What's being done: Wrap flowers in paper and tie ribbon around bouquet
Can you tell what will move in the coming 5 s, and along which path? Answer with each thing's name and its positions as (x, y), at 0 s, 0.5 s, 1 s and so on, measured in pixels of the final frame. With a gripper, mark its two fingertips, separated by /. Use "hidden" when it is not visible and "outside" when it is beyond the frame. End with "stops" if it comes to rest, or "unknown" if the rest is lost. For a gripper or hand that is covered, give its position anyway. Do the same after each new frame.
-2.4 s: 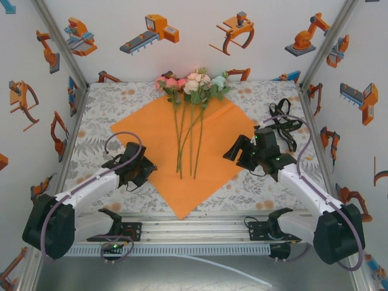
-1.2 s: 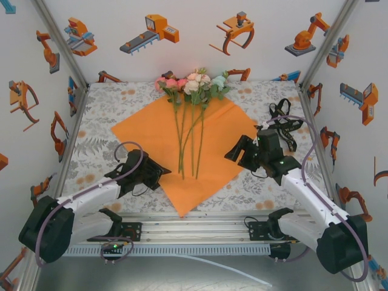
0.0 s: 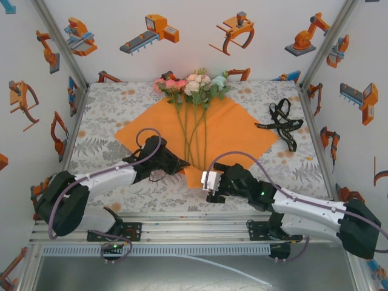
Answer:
orange wrapping paper: (196, 139) (196, 137) (197, 138) (197, 138) (199, 153) stops
bunch of artificial flowers: (192, 107) (193, 107) (193, 107) (194, 107) (193, 121) stops
robot's left gripper: (181, 158)/(182, 157) (167, 155)/(172, 149) (170, 159)/(182, 174) (186, 168)/(187, 170) (188, 187)/(191, 192) (178, 171)/(188, 182) (175, 167)/(187, 177) (182, 160)/(196, 169) (177, 165)/(192, 173) (175, 157)/(192, 164) (121, 157)/(136, 147)
robot's right gripper: (204, 189)/(209, 170) (207, 177)/(207, 176) (211, 169)/(211, 169) (213, 171)/(213, 171) (217, 182)/(217, 182) (217, 175)/(225, 168) (215, 163)/(229, 156) (201, 168)/(214, 162) (207, 174)/(221, 168) (209, 170)/(222, 164) (204, 168)/(217, 163)

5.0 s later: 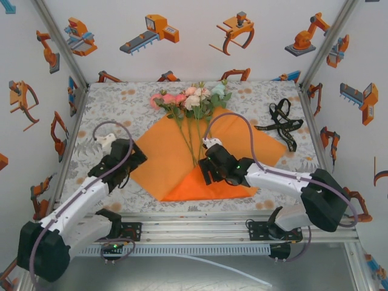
orange wrapping paper: (200, 156) (200, 156) (201, 156) (202, 155) (203, 154) (209, 155) (219, 155) stops
robot's left gripper: (120, 157)/(135, 147) (102, 164)/(114, 152) (110, 154)/(120, 144) (131, 147)/(139, 136) (140, 150)/(142, 148) (151, 143)/(152, 141) (175, 138)/(181, 133) (180, 135)/(186, 130) (170, 124)/(180, 116) (162, 132)/(169, 128) (166, 139)/(173, 136)
robot's right gripper: (204, 168)/(217, 162) (208, 157)/(221, 153) (206, 158)/(219, 153) (206, 158)/(219, 153) (204, 159)/(217, 155) (196, 158)/(206, 154) (189, 175)/(198, 170) (175, 179)/(185, 176) (186, 178)/(188, 178) (191, 177)/(195, 177) (196, 164)/(200, 162)

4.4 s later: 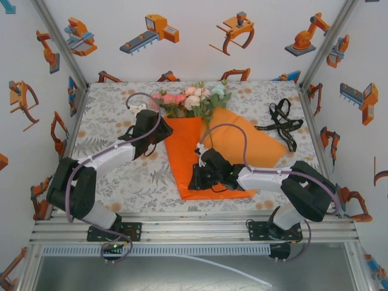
orange wrapping paper: (218, 156) (218, 156) (218, 156) (218, 156) (218, 156) (218, 156) (218, 157) (219, 159) (219, 158) (219, 150) (218, 148)
robot's left gripper: (157, 126)/(166, 121) (166, 139)/(173, 136) (165, 137)/(172, 133) (153, 122)/(159, 118) (158, 124)/(166, 120) (161, 143)/(169, 139) (157, 135)/(163, 133) (155, 128)/(161, 125) (177, 152)/(182, 151) (176, 143)/(181, 141) (174, 137)/(178, 135)
robot's right gripper: (189, 177)/(192, 177) (195, 169)/(204, 168) (175, 176)/(176, 175) (177, 191)/(178, 190) (177, 177)/(179, 175) (183, 185)/(185, 183) (174, 180)/(176, 178) (174, 174)/(177, 172) (178, 188)/(181, 186) stops

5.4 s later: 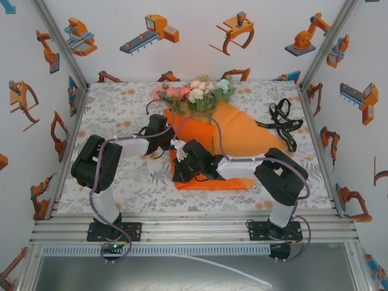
orange wrapping paper: (218, 147) (218, 147) (218, 147) (218, 147) (218, 147) (218, 147) (212, 144) (200, 140) (197, 142) stops
robot's left gripper: (174, 137)/(178, 135) (174, 137)/(178, 135) (171, 137)/(177, 135) (176, 140)/(184, 138) (185, 163)/(194, 162) (185, 163)/(194, 162) (185, 165)/(193, 164) (186, 164)/(194, 163) (182, 165)/(190, 163) (167, 162)/(174, 159) (174, 163)/(181, 160)
robot's right gripper: (171, 171)/(171, 171) (175, 180)/(175, 180) (181, 174)/(181, 174) (218, 146)/(232, 148) (246, 174)/(258, 183) (247, 178)/(250, 180) (240, 164)/(240, 164) (204, 157)/(204, 157) (197, 164)/(197, 164) (196, 162)/(196, 162) (191, 157)/(191, 157)

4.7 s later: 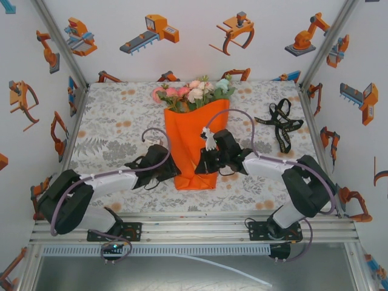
robot's left gripper: (168, 165)/(176, 162) (176, 162)/(183, 159) (174, 162)/(181, 159) (165, 154)/(174, 149) (176, 150)/(182, 146) stops
robot's right gripper: (195, 162)/(195, 162) (189, 152)/(189, 152) (188, 159)/(188, 159) (183, 161)/(187, 162) (182, 161)/(186, 162) (203, 160)/(204, 160) (210, 158)/(210, 158) (212, 157)/(213, 157) (220, 135)/(221, 136) (226, 120)/(227, 121) (232, 100)/(233, 102)

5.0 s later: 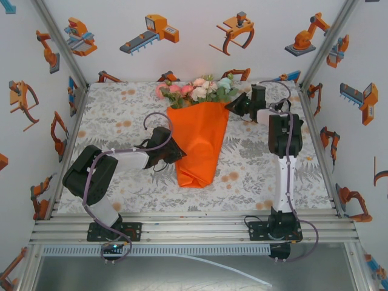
robot's left gripper: (176, 149)/(181, 146) (172, 143)/(179, 139) (181, 146)/(188, 144) (184, 168)/(189, 167) (188, 168)/(192, 166) (173, 152)/(180, 150) (179, 141)/(188, 143) (178, 143)/(188, 146) (175, 142)/(188, 145) (171, 141)/(190, 150) (171, 141)/(189, 152)
robot's right gripper: (232, 100)/(233, 101) (239, 88)/(240, 89) (219, 139)/(221, 140) (208, 172)/(210, 172) (206, 164)/(208, 164) (250, 126)/(255, 129) (279, 106)/(287, 112) (278, 117)/(282, 120) (275, 106)/(282, 111) (274, 116)/(281, 122) (273, 120)/(279, 124)

